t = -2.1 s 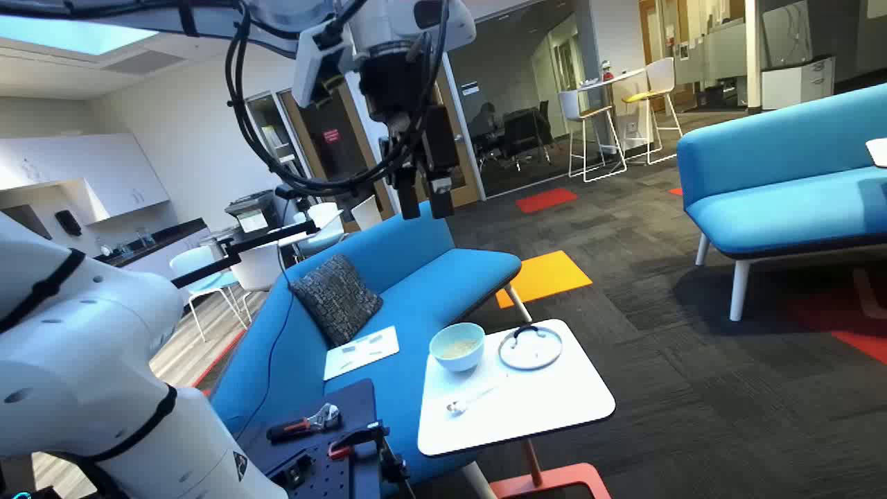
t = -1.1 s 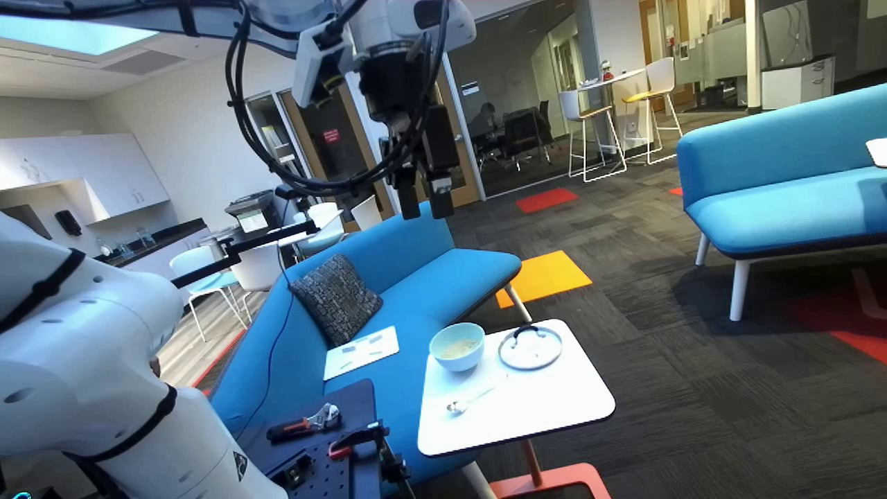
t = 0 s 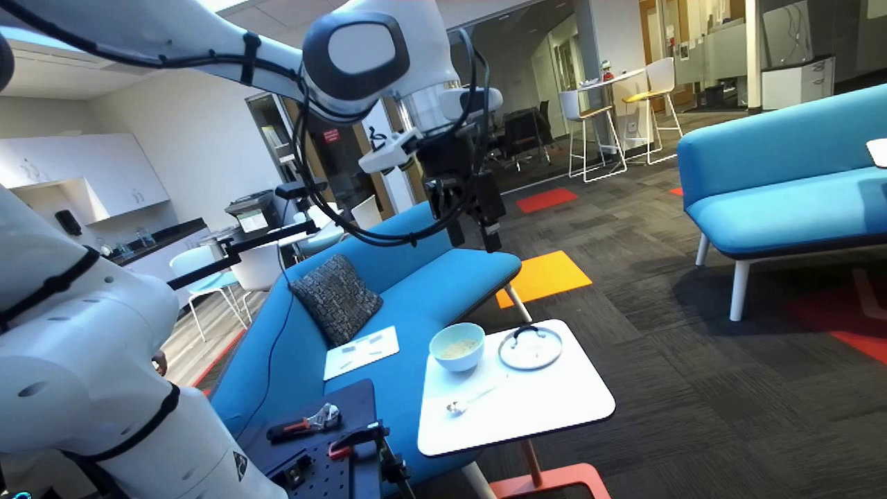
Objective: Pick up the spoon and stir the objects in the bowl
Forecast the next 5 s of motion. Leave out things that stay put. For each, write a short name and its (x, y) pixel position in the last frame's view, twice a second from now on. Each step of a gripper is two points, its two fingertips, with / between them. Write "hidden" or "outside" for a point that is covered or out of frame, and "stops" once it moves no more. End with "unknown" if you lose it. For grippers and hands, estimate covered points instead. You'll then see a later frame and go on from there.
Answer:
gripper: (494, 252)/(460, 246) (500, 267)/(468, 259) (505, 275)/(473, 266) (516, 313)/(486, 296) (516, 341)/(488, 318) (497, 354)/(472, 330) (498, 356)/(474, 332) (490, 363)/(472, 341) (499, 387)/(481, 363) (506, 399)/(488, 375) (498, 402)/(480, 378)

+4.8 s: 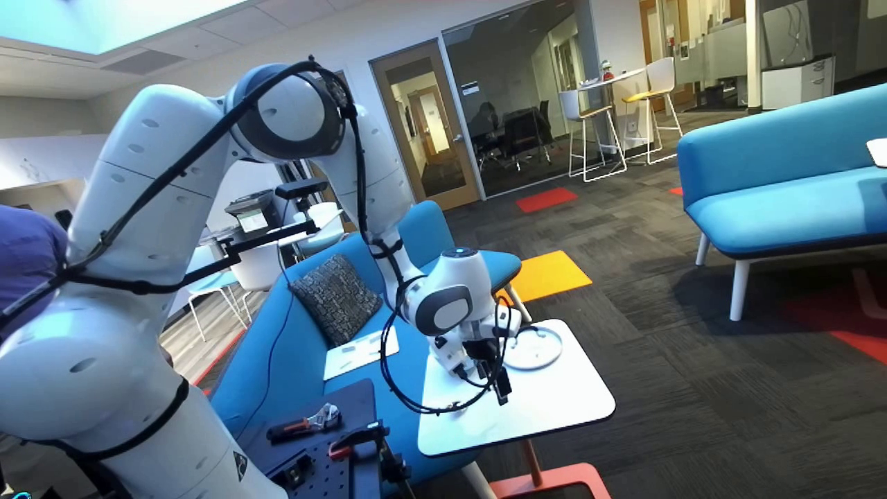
metal spoon with white handle: (471, 399) (471, 399) (471, 399) (473, 399) (478, 396) (484, 382) (474, 356) (459, 331) (455, 324) (458, 329) (461, 336)
gripper: (503, 402)/(485, 378) (494, 402)/(476, 379) (491, 402)/(474, 383) (489, 397)/(483, 390) (494, 393)/(492, 391) (505, 375)/(503, 373) (496, 344)/(492, 343) (465, 315)/(461, 315) (452, 306)/(449, 307) (464, 314)/(461, 315) (462, 325)/(459, 325)

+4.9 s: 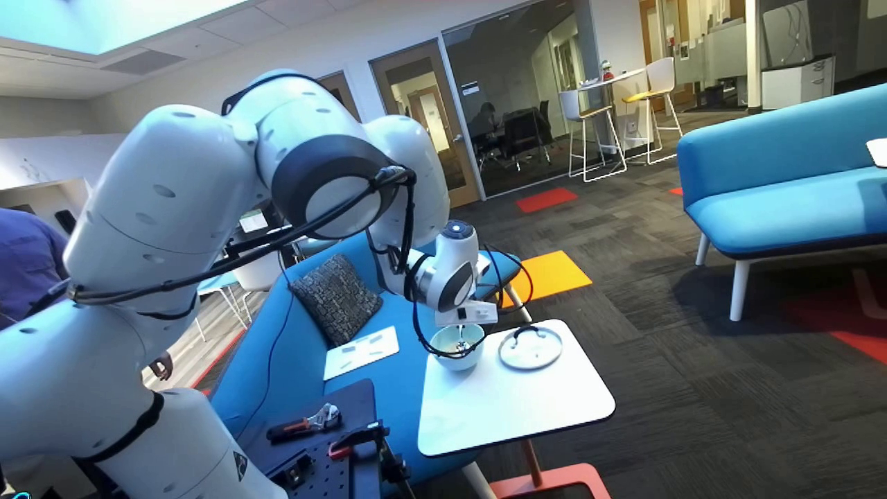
gripper: (463, 324)/(460, 324) (456, 325)/(452, 325) (457, 322)/(453, 323) (468, 318)/(452, 321) (475, 311)/(444, 310) (468, 294)/(438, 284) (469, 289)/(440, 277) (466, 284)/(446, 264) (464, 287)/(454, 262) (454, 293)/(453, 267) (447, 296)/(448, 270)

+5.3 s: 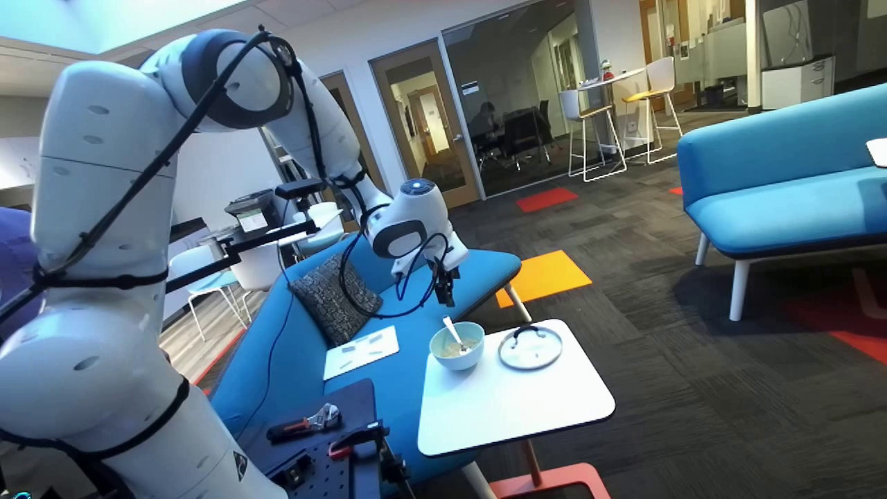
gripper: (451, 304)/(457, 278) (440, 319)/(457, 298) (426, 313)/(447, 295) (414, 305)/(439, 290) (421, 314)/(447, 299) (423, 316)/(450, 303) (430, 319)/(457, 308) (431, 322)/(459, 312) (436, 324)/(456, 318) (443, 322)/(449, 321) (441, 312)/(447, 310)

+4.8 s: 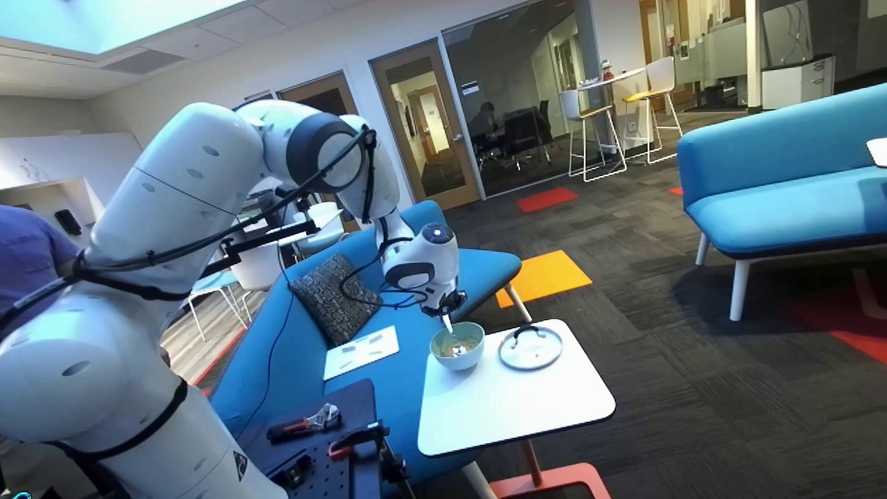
metal spoon with white handle: (452, 334) (455, 313) (459, 294) (453, 323) (454, 333) hidden hidden hidden hidden hidden hidden
gripper: (442, 318)/(448, 316) (442, 291)/(447, 288) (440, 265)/(446, 261) (427, 295)/(433, 292) (427, 303)/(433, 299) (437, 303)/(443, 299) (433, 303)/(439, 301) (427, 299)/(433, 297) (436, 304)/(441, 301) (446, 303)/(451, 300) (444, 305)/(450, 302)

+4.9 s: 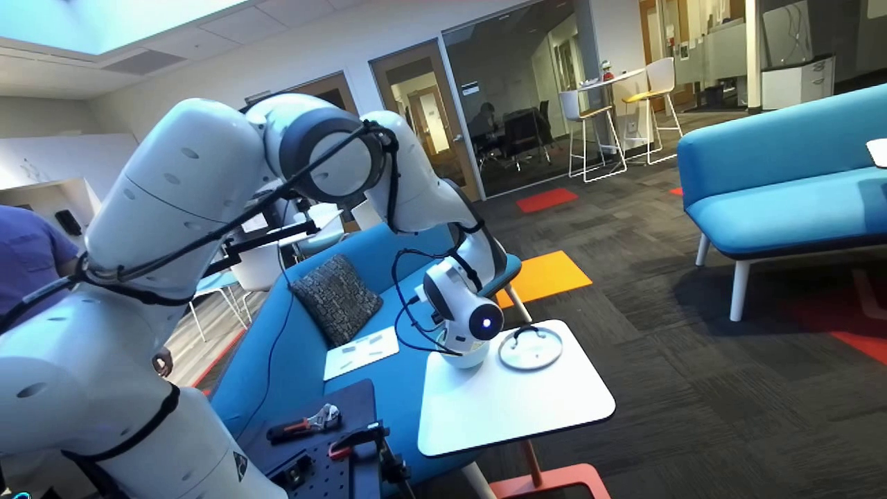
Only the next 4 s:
gripper: (446, 304)/(452, 301) (432, 306)/(438, 303) (435, 304)/(441, 300) (441, 307)/(446, 303) (432, 299)/(437, 296) (436, 302)/(442, 298) (433, 316)/(445, 306) (433, 322)/(456, 301) (423, 316)/(446, 293)

